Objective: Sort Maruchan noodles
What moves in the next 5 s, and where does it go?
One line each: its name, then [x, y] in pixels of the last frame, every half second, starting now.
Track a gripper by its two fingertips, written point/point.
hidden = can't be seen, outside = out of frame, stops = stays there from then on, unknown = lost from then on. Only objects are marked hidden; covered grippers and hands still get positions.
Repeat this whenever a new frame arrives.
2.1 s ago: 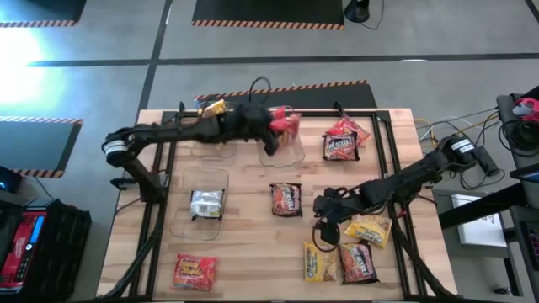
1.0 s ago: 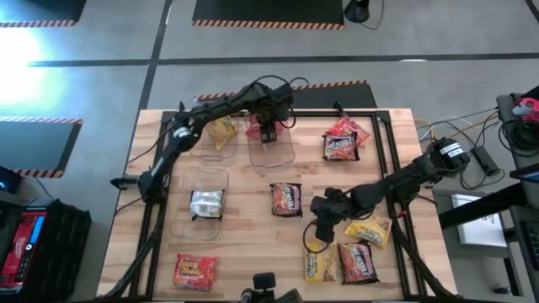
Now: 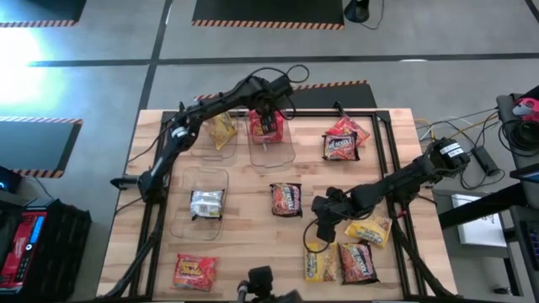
robot's left gripper: [266, 109]/[268, 117] [273, 128]/[276, 136] [265, 182]/[268, 190] [268, 204]/[272, 211] [273, 208]/[278, 212] [273, 207]/[278, 209] [271, 206]/[277, 209] [272, 203]/[278, 206] [271, 199]/[277, 202] stops
robot's right gripper: [316, 224]/[318, 215] [316, 226]/[318, 217] [309, 226]/[312, 217] [296, 212]/[301, 205] [295, 214]/[300, 207] [297, 217]/[302, 210] [293, 214]/[297, 206] stops

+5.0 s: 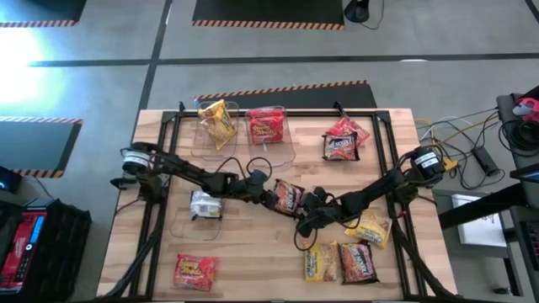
black and red noodle packet: [287, 198] [286, 199] [289, 198] [291, 198] [292, 198] [292, 197] [291, 198] [288, 205] [288, 210] [288, 213] [285, 201]
robot's left gripper: [273, 197]/[278, 199] [267, 199]/[273, 202] [273, 198]/[278, 201] [278, 196]/[283, 198] [280, 197]/[285, 199] [280, 197]/[285, 200] [280, 197]/[285, 200] [276, 208]/[280, 210] [277, 208]/[280, 210] [278, 208]/[280, 210] [277, 198]/[278, 201]
robot's right gripper: [294, 214]/[298, 206] [295, 214]/[299, 206] [296, 213]/[300, 206] [296, 213]/[301, 206] [296, 213]/[300, 205] [294, 212]/[298, 204] [292, 211]/[296, 203] [291, 219]/[294, 210] [293, 225]/[296, 216] [301, 239]/[300, 229] [308, 238]/[307, 228]

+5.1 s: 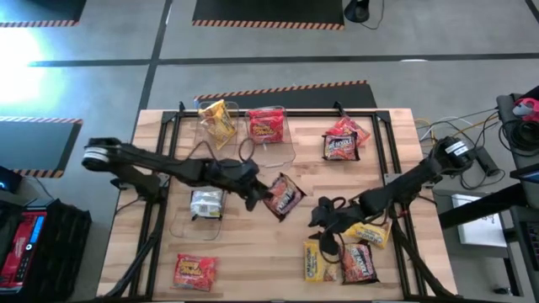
black and red noodle packet: [284, 197] [245, 179] [215, 178] [205, 173] [200, 172] [202, 175] stops
robot's left gripper: [271, 191]/[273, 195] [234, 174]/[236, 178] [202, 172]/[204, 177] [193, 171]/[194, 176] [186, 165]/[188, 171] [189, 171]/[191, 177] [196, 175]/[198, 180] [196, 162]/[200, 169] [213, 154]/[220, 163] [263, 188]/[266, 200] [282, 203]/[285, 215]
robot's right gripper: [309, 237]/[308, 227] [311, 236]/[311, 226] [311, 234]/[311, 224] [310, 233]/[311, 223] [310, 231]/[311, 222] [311, 230]/[312, 220] [310, 228]/[312, 219] [310, 228]/[312, 219] [310, 228]/[312, 219] [311, 236]/[313, 227] [319, 255]/[323, 247]

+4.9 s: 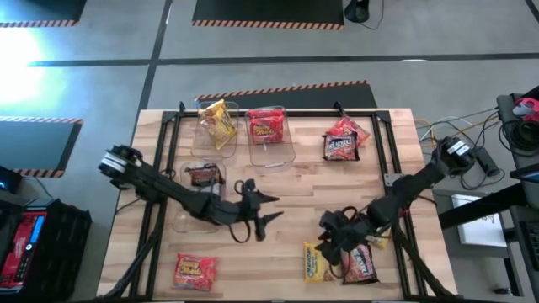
yellow Maruchan noodle packet: [320, 262] [320, 262] [325, 249] [310, 218] [309, 216] stops
robot's left gripper: [280, 200]/[283, 212] [284, 206]/[287, 217] [283, 213]/[285, 226] [283, 214]/[285, 226] [289, 209]/[292, 220] [302, 215]/[304, 226] [294, 212]/[296, 222] stops
robot's right gripper: [316, 249]/[318, 241] [320, 281]/[323, 272] [326, 264]/[330, 254] [310, 230]/[313, 220] [318, 231]/[323, 222] [324, 227]/[330, 219] [320, 230]/[325, 221] [316, 227]/[323, 220] [315, 219]/[322, 214] stops

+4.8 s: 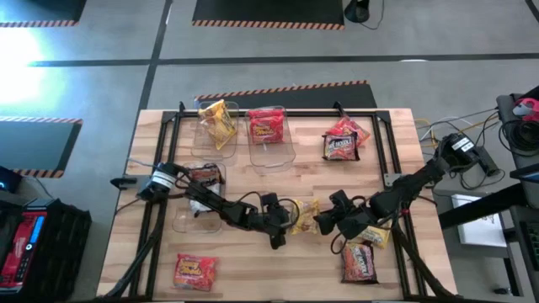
robot's right gripper: [314, 218]/[319, 215] [314, 218]/[320, 216] [319, 217]/[325, 215] [322, 219]/[329, 217] [319, 219]/[325, 216] [315, 220]/[321, 217] [310, 220]/[315, 217] [311, 220]/[314, 218] [317, 218]/[320, 215] [314, 217]/[315, 211] [310, 210]/[310, 203]

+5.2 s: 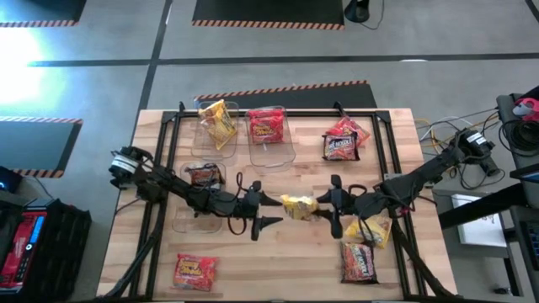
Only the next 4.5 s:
yellow Maruchan noodle packet: [300, 207] [298, 212] [298, 215] [298, 215] [296, 216] [294, 216] [293, 215] [293, 210] [280, 180] [237, 135]
robot's left gripper: [283, 206]/[283, 218] [284, 205]/[284, 218] [285, 207]/[284, 221] [289, 209]/[287, 224] [294, 208]/[292, 223] [295, 208]/[293, 223] [295, 210]/[294, 219] [295, 211]/[294, 219] [279, 173]/[281, 180] [224, 125]/[229, 130]
robot's right gripper: [309, 209]/[309, 202] [308, 213]/[307, 206] [308, 216]/[307, 208] [307, 215]/[306, 207] [305, 217]/[304, 210] [303, 218]/[302, 211] [303, 218]/[302, 210] [313, 217]/[311, 203] [319, 213]/[319, 200] [320, 213]/[319, 201]

